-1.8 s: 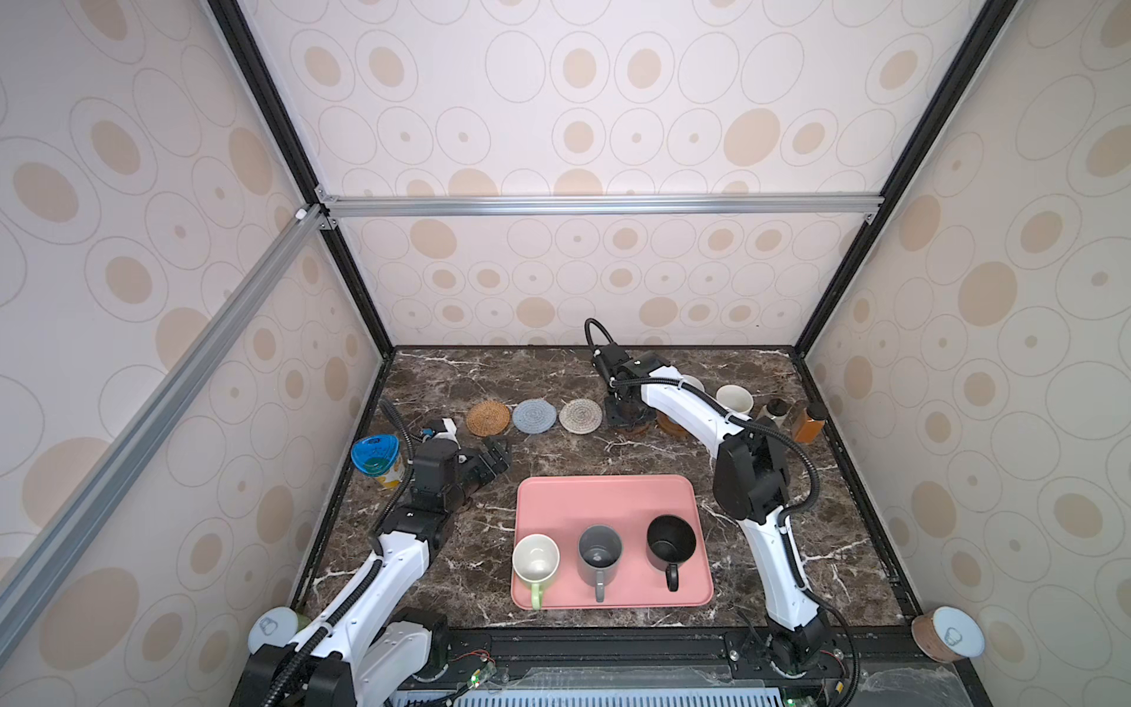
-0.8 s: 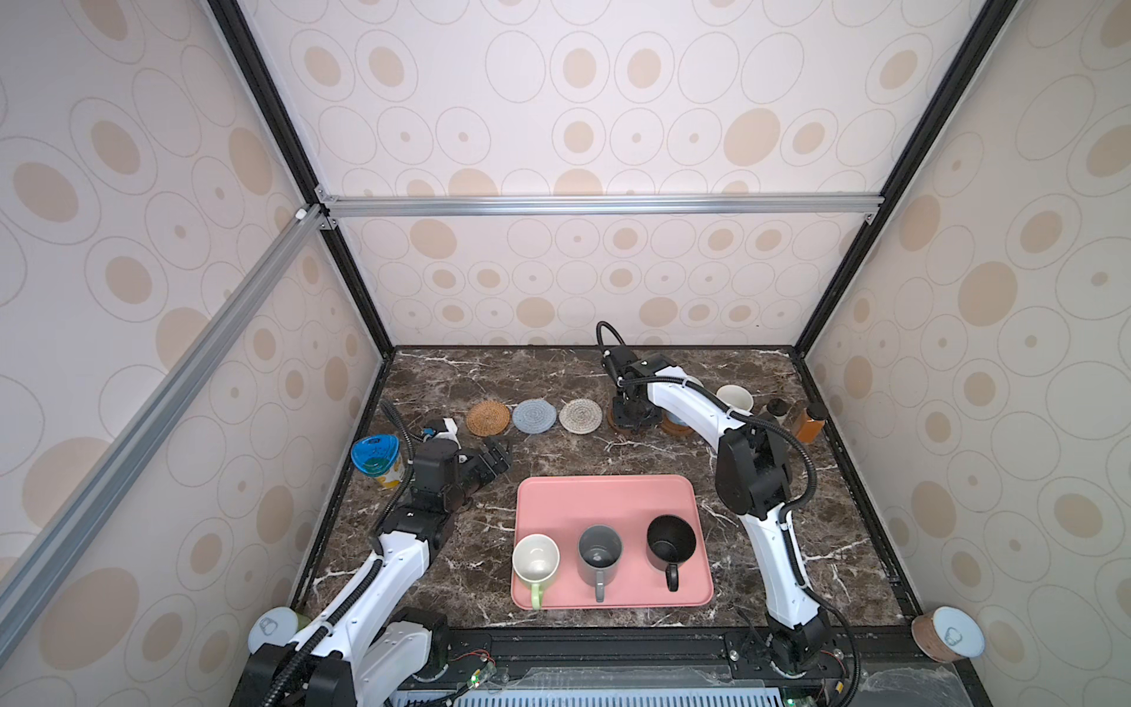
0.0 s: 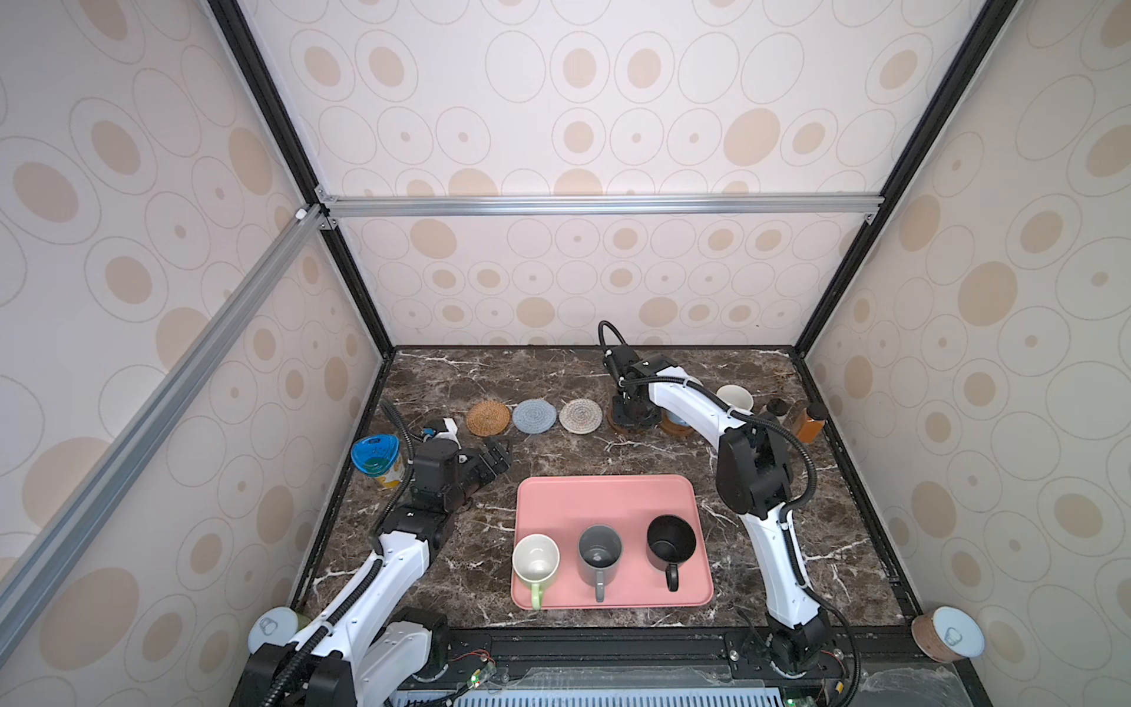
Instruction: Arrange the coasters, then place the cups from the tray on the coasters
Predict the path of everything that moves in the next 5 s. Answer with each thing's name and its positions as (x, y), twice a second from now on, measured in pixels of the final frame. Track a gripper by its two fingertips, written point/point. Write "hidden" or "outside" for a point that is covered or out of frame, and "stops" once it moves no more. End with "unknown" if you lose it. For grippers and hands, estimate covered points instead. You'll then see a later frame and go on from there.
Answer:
robot's left gripper: (478, 461)/(510, 439) (478, 462)/(510, 439) (478, 463)/(510, 440) (477, 450)/(512, 430) (476, 442)/(514, 425) (484, 441)/(525, 428) (497, 435)/(544, 432) (507, 457)/(555, 464) (510, 477)/(558, 489) (511, 510)/(556, 526) (516, 551)/(559, 568)
robot's right gripper: (627, 421)/(636, 421) (626, 423)/(640, 423) (634, 414)/(651, 414) (655, 431)/(674, 430) (667, 453)/(687, 453) stops

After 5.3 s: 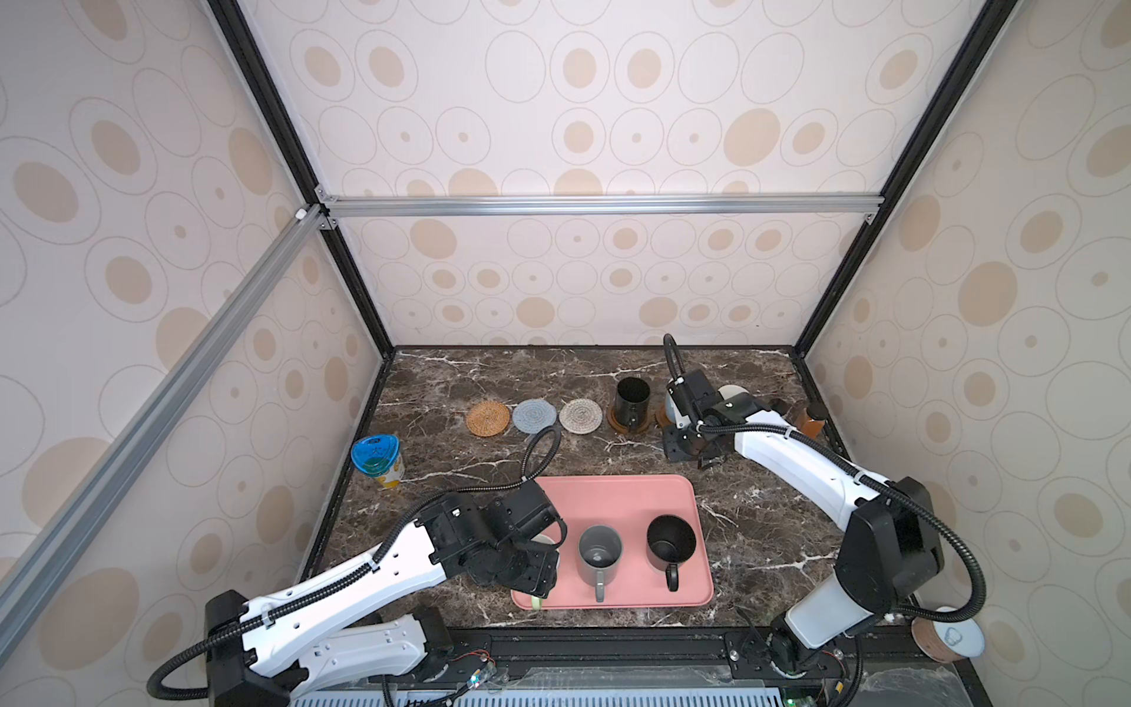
light green mug: (535, 562) hidden hidden hidden hidden hidden hidden hidden hidden hidden (574, 424)
robot's left gripper: (514, 572)/(553, 582) (521, 585)/(552, 592) (519, 586)/(546, 590) (520, 576)/(540, 580) (528, 564)/(538, 566) (532, 554)/(539, 555) (532, 546)/(539, 547) (534, 533)/(541, 533) (543, 513)/(551, 514) (550, 486)/(557, 486) (562, 450)/(569, 450)
robot's right gripper: (665, 448)/(685, 447) (671, 450)/(691, 449) (677, 446)/(698, 446) (679, 445)/(700, 445) (682, 448)/(703, 448) (686, 449)/(707, 449) (687, 448)/(708, 448) (688, 448)/(709, 448) (689, 447)/(710, 447) (694, 444)/(715, 445) (698, 451)/(720, 452)

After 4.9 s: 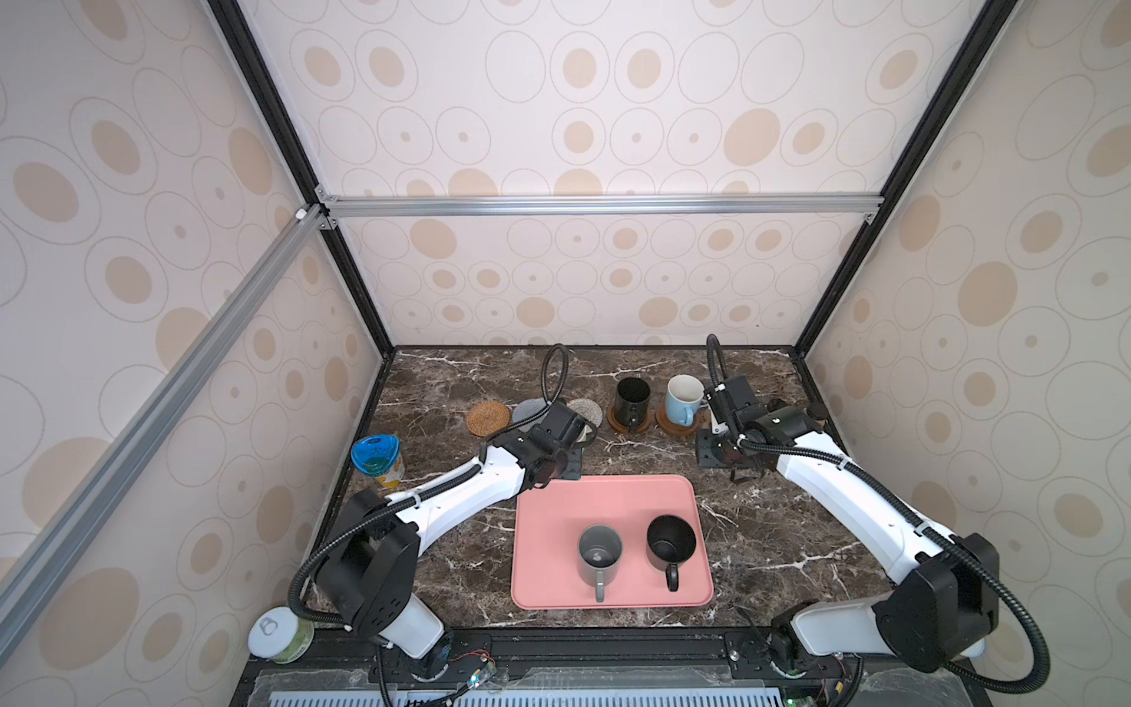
light green mug: (571, 431) (583, 405) stops
robot's left gripper: (560, 458)/(567, 459) (570, 427)/(577, 428) (574, 417)/(580, 417) (575, 417)/(581, 417) (576, 416)/(582, 416) (573, 415)/(584, 414) (575, 415)/(590, 414) (577, 413)/(594, 411) (576, 412)/(596, 409) (570, 409)/(593, 407) (557, 419)/(583, 417)

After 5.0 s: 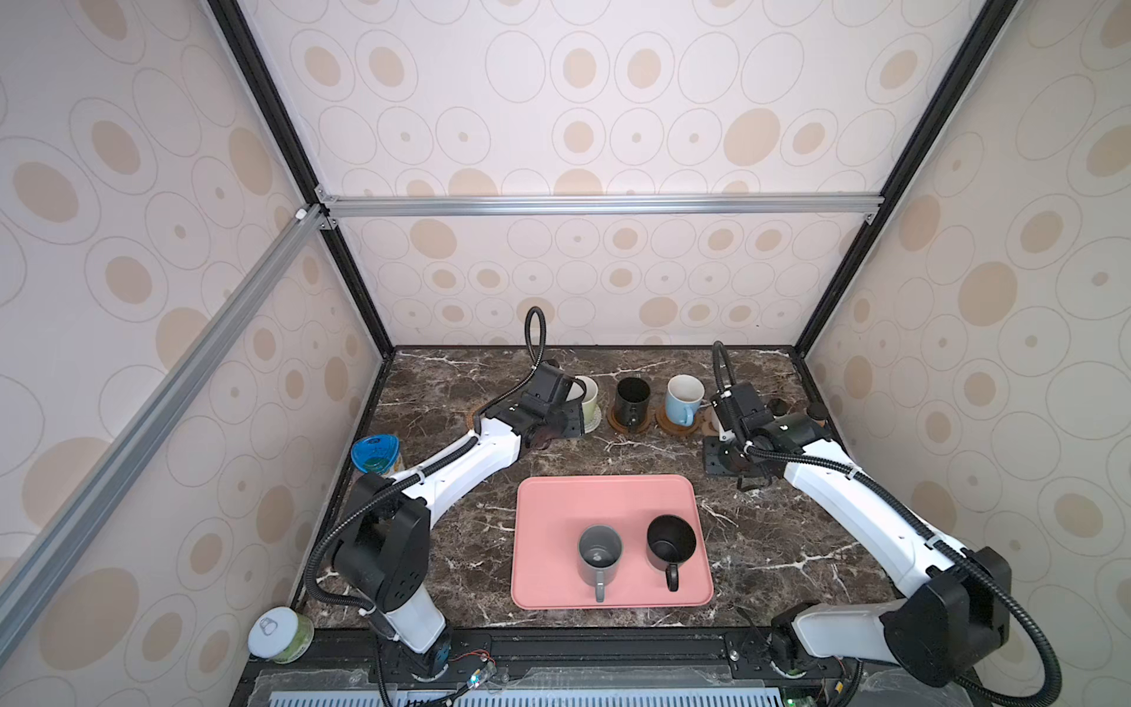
gray mug: (599, 553) (599, 553) (599, 553) (599, 553) (599, 553) (599, 553) (598, 550) (596, 543) (596, 534) (597, 525) (597, 517)
robot's left gripper: (557, 419)/(583, 417) (553, 433)/(581, 435) (557, 478)/(585, 487) (566, 526)/(595, 541) (575, 564)/(605, 579) (582, 571)/(612, 583) (579, 571)/(606, 580) (567, 563)/(589, 568) (570, 553)/(586, 559) (571, 541)/(587, 548) (576, 533)/(587, 538)
robot's right gripper: (705, 458)/(727, 460) (703, 458)/(725, 460) (698, 450)/(719, 451) stops

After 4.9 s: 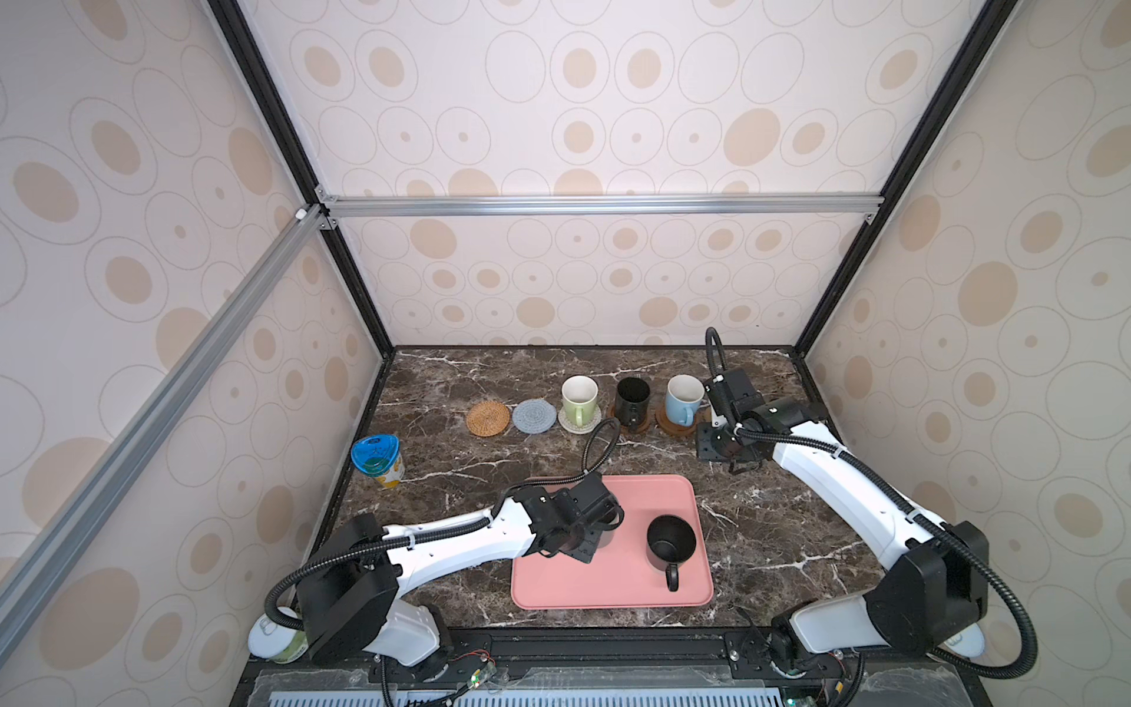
gray mug: (597, 518) (597, 514) (592, 510) (586, 507) (577, 504) (565, 494) (551, 484) (536, 472) (523, 460) (517, 444) (515, 422)
robot's left gripper: (575, 535)/(586, 540) (578, 529)/(588, 534) (579, 524)/(586, 527) (573, 523)/(579, 526) (564, 522)/(571, 524) (555, 515)/(562, 517) (546, 506)/(553, 507) (532, 495)/(539, 496) (515, 484)/(522, 485) (511, 469)/(518, 469) (511, 444)/(518, 444)

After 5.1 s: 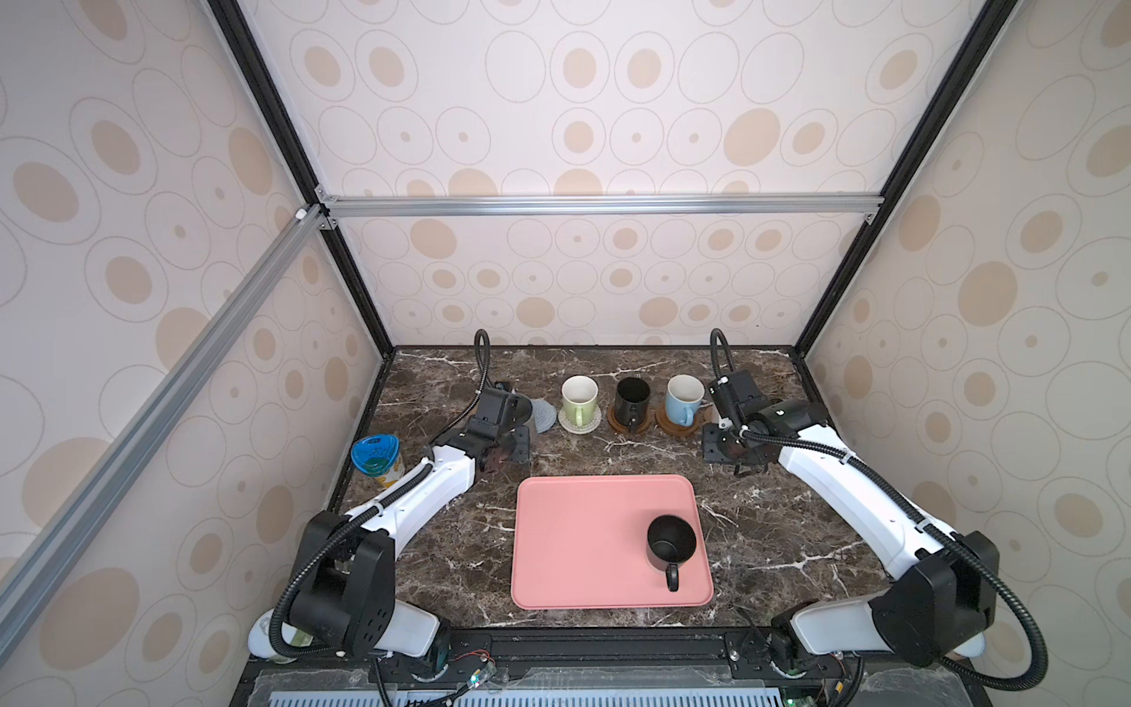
gray mug: (514, 417) (520, 404) (527, 397) (529, 394) (531, 394) (532, 395) (533, 398) (534, 399) (534, 399) hidden hidden
robot's left gripper: (511, 438)/(517, 438) (516, 420)/(523, 420) (521, 414)/(527, 414) (524, 408)/(530, 409) (524, 410)/(530, 410) (525, 412)/(530, 412) (524, 404)/(537, 405) (525, 401)/(542, 402) (525, 403)/(545, 403) (526, 393)/(548, 394) (554, 414)/(578, 420)

